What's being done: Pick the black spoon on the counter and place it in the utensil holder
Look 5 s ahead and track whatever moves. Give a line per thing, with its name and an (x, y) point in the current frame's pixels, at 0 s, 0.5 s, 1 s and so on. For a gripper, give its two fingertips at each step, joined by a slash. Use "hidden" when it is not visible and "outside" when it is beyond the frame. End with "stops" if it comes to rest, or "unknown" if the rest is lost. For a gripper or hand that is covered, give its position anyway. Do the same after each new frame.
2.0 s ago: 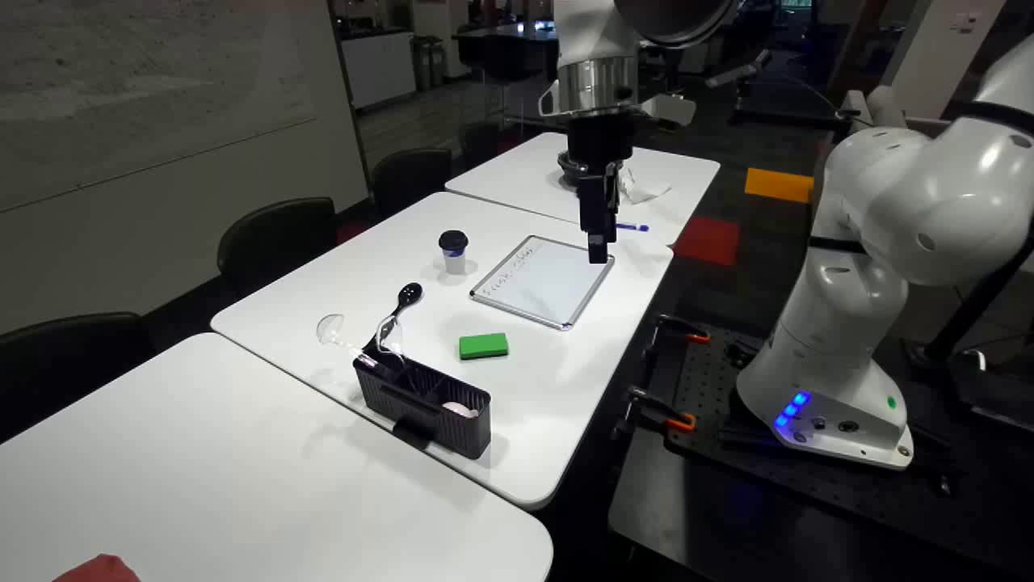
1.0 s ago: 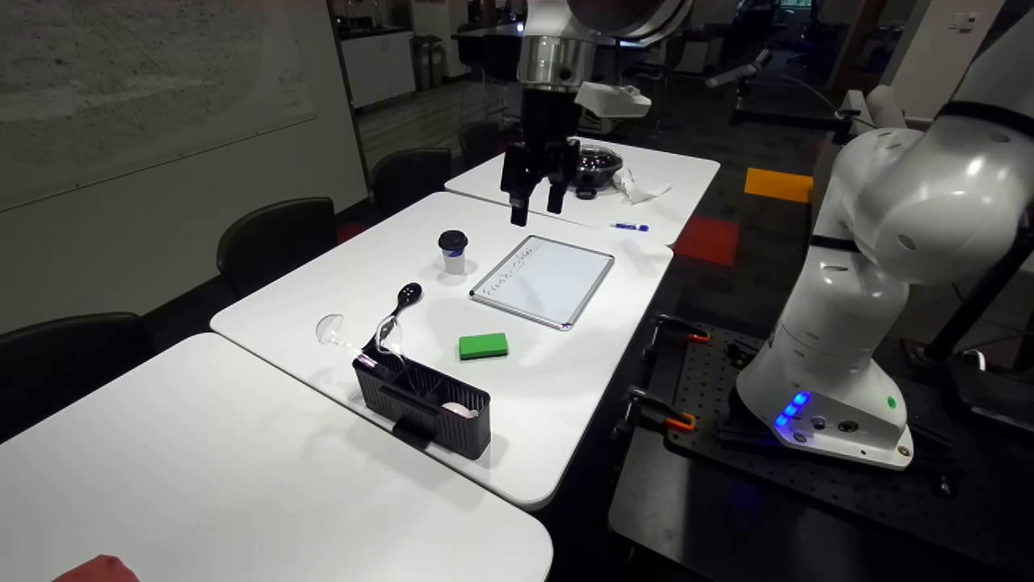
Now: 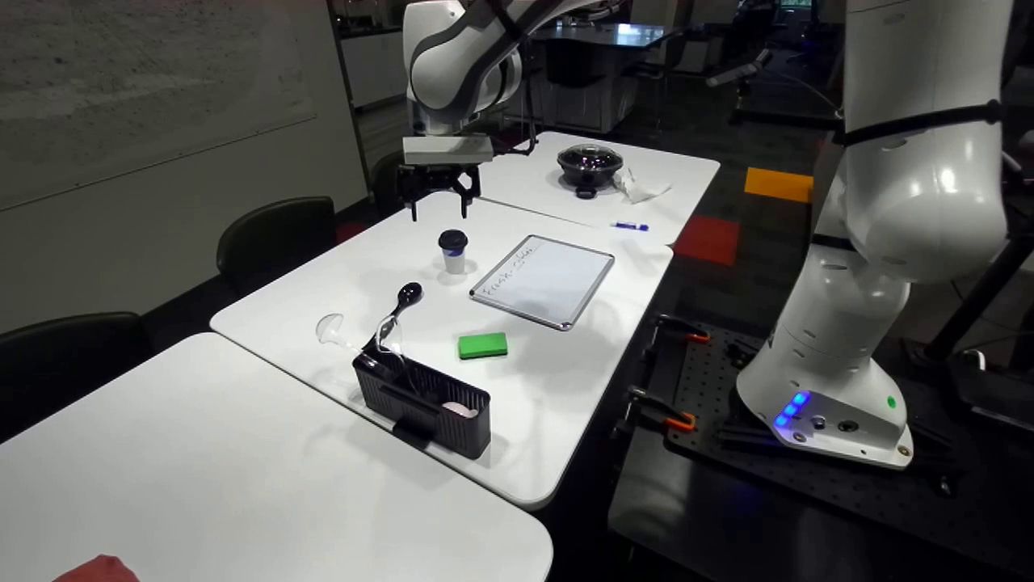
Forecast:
black spoon: (397, 312) (397, 312) (397, 312) (397, 312) (397, 312) (397, 312) (397, 312) (397, 312) (396, 302) (391, 276) (387, 250)
gripper: (461, 216)/(415, 219) (460, 215)/(415, 216) (435, 246)/(393, 244) (417, 274)/(379, 271) (417, 292)/(381, 287) (417, 304)/(382, 298) (418, 308)/(384, 303) (418, 313)/(395, 310) (409, 311)/(401, 310) (392, 286)/(387, 285) (386, 247)/(380, 247)

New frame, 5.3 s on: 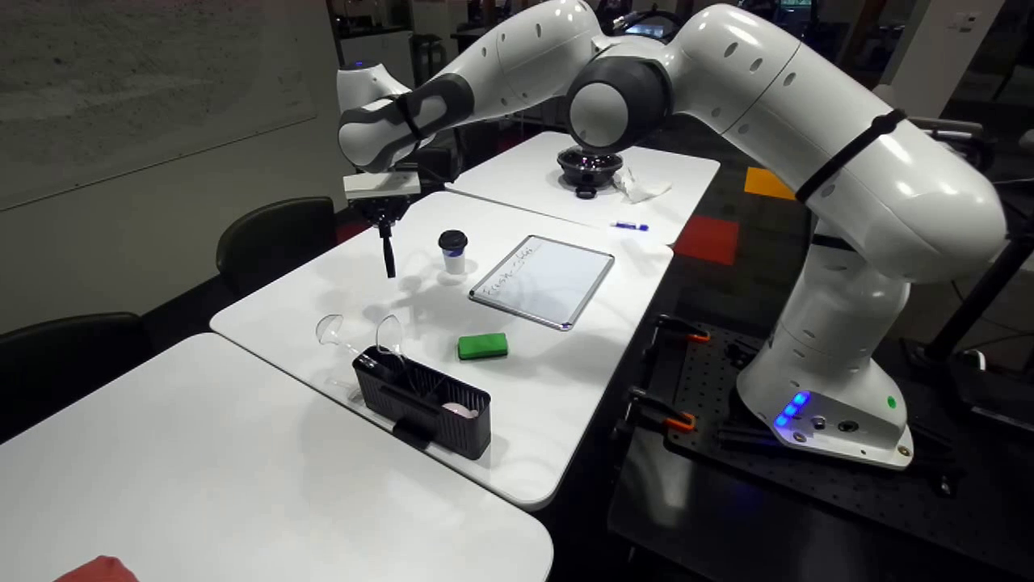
black spoon: (385, 236) (392, 232) (400, 228) (415, 218) (444, 198) (479, 203) (464, 202) (442, 206) (418, 210) (394, 207) (402, 211)
gripper: (387, 235)/(381, 235) (397, 222)/(391, 223) (406, 222)/(399, 223) (403, 208)/(398, 210) (422, 189)/(418, 191) (471, 202)/(469, 206) (454, 200)/(453, 204) (437, 203)/(438, 207) (413, 209)/(416, 213) (393, 210)/(399, 215) (399, 209)/(404, 213)

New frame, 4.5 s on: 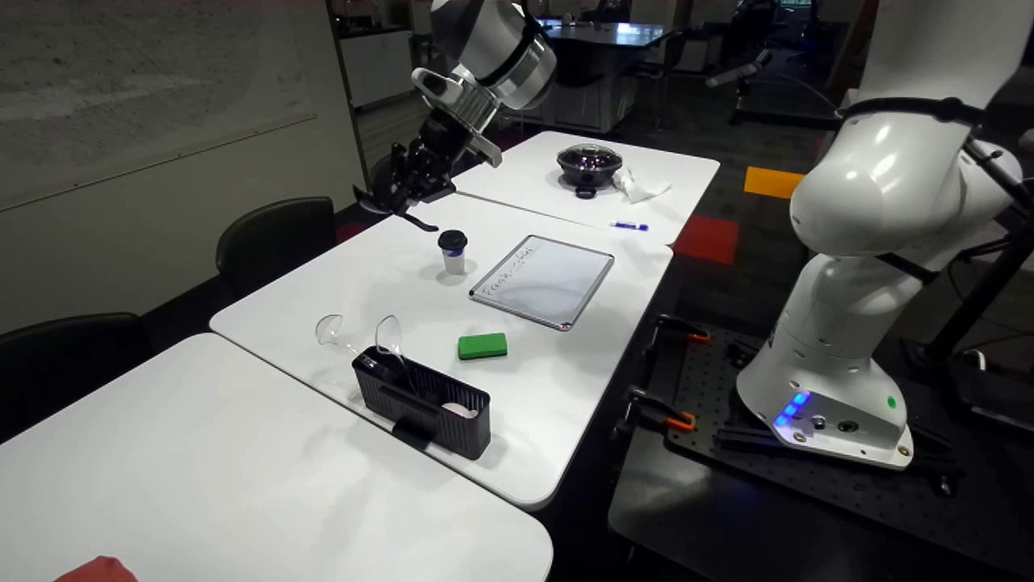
black spoon: (393, 207) (403, 211) (409, 226) (395, 249) (378, 278) (380, 305) (384, 324) (385, 340) (389, 357) (394, 373) (382, 374)
gripper: (392, 210)/(398, 215) (400, 210)/(405, 215) (407, 226)/(413, 229) (392, 244)/(399, 248) (367, 283)/(375, 286) (380, 307)/(388, 310) (381, 321)/(387, 324) (381, 337)/(387, 340) (384, 352)/(390, 355) (392, 371)/(399, 375) (378, 349)/(407, 366)

